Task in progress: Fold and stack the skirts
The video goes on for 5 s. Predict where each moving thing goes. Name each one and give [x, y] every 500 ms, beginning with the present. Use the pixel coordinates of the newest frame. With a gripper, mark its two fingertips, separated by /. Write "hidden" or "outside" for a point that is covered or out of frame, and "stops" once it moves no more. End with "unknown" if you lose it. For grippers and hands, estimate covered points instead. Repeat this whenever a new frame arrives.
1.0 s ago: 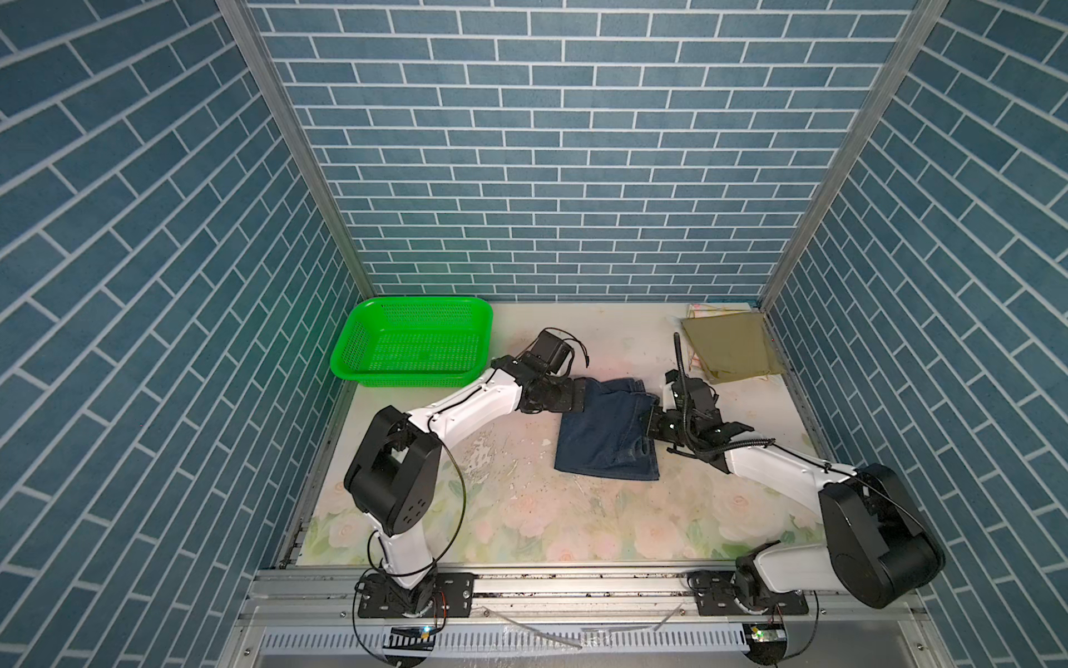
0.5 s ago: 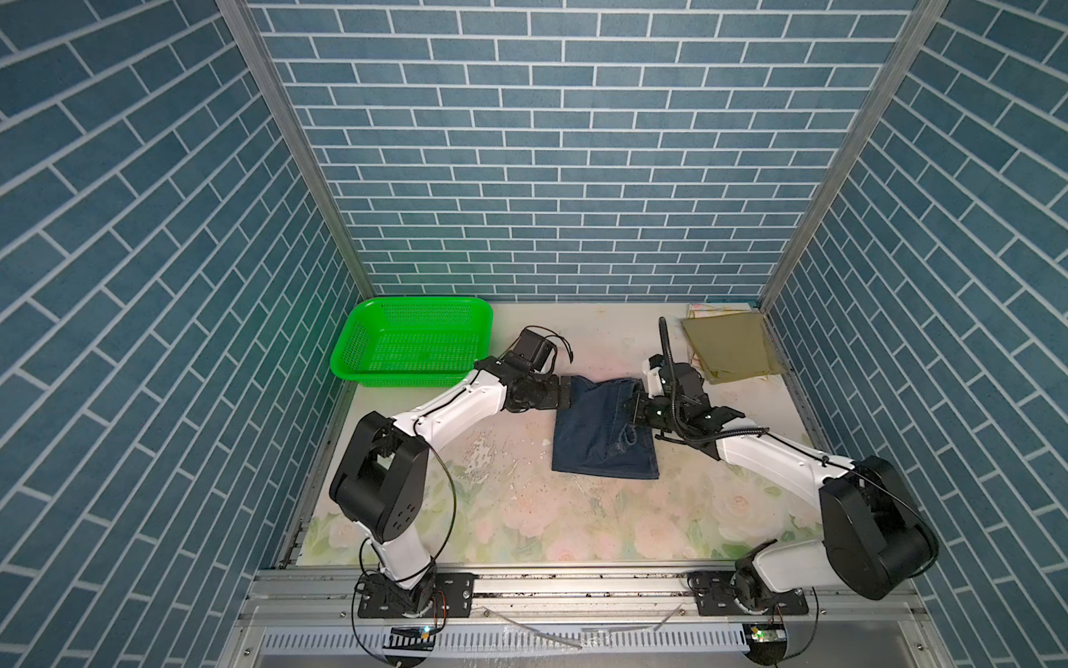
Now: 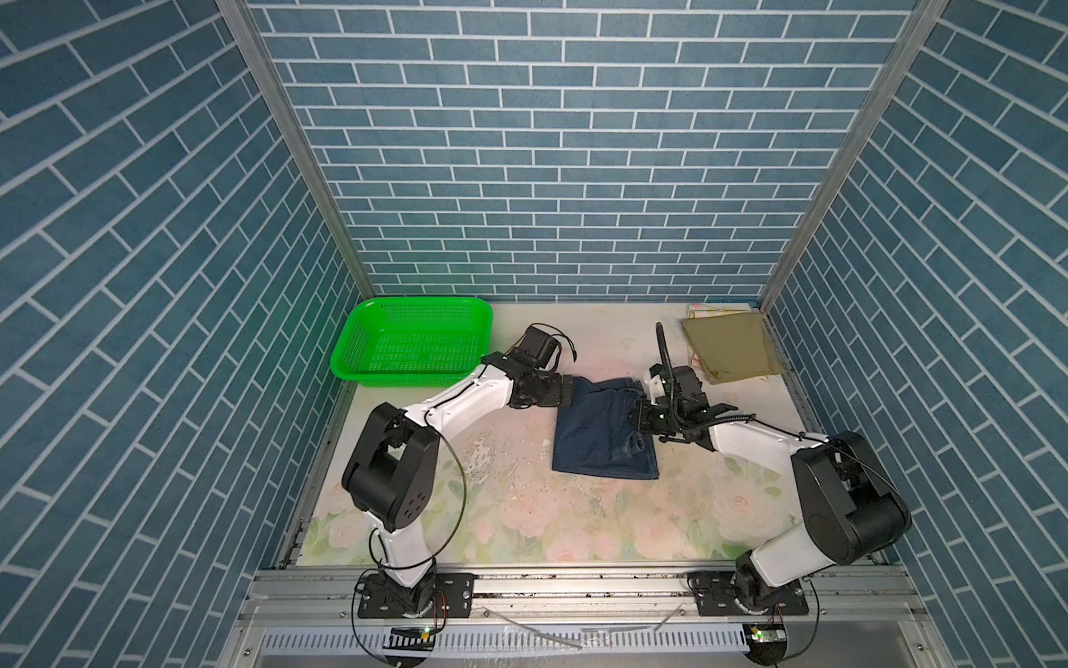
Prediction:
folded denim skirt: [606, 429] [606, 429] [606, 429] [606, 429] [606, 429] [606, 429] [606, 429] [607, 427] [611, 418] [635, 393] [664, 349]
robot's left gripper: [533, 397]/[570, 396] [537, 399]/[574, 400] [557, 405]/[594, 417] [592, 432]/[623, 456] [596, 437]/[628, 463] [552, 417]/[589, 432] [545, 412]/[581, 421] [546, 414]/[580, 420] [549, 409]/[582, 413] stops
robot's right gripper: [628, 417]/[629, 417] [643, 427]/[659, 430] [642, 411]/[667, 414] [664, 396]/[687, 401] [660, 402]/[688, 410] [641, 392]/[668, 396] [619, 398]/[645, 395] [611, 401]/[628, 397] [618, 391]/[622, 390] [644, 363]/[649, 362] [671, 313]/[677, 313]

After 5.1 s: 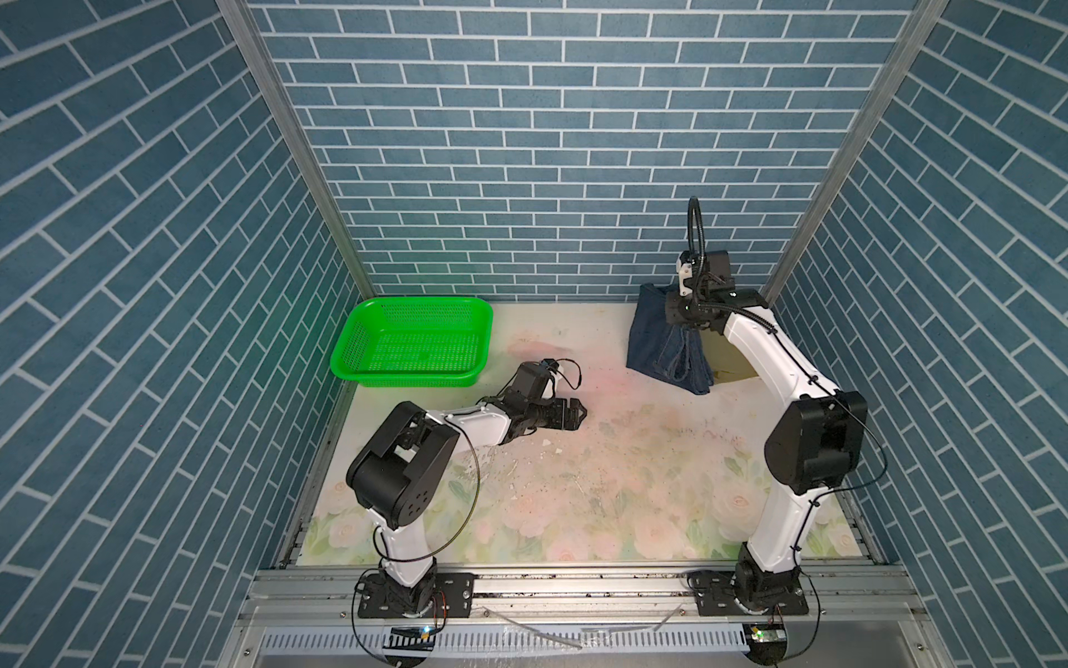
folded denim skirt: [669, 339] [682, 329] [696, 318] [713, 325] [723, 335] stops
robot's left gripper: [555, 410]/[586, 413] [556, 411]/[587, 413] [557, 412]/[587, 414] [557, 413]/[587, 415] [556, 415]/[587, 417] [539, 379]/[577, 380] [453, 342]/[503, 337] [380, 394]/[426, 383] [393, 392]/[436, 385] [408, 401]/[449, 398] [408, 397]/[449, 393]
robot's right gripper: [670, 307]/[676, 307] [693, 291]/[698, 293] [708, 273]/[713, 276] [748, 309]/[752, 312] [757, 331]/[763, 338] [766, 332]/[793, 355] [758, 353]/[794, 371] [744, 380]/[779, 395] [741, 385]/[776, 400] [738, 391]/[771, 404] [717, 394]/[756, 404]

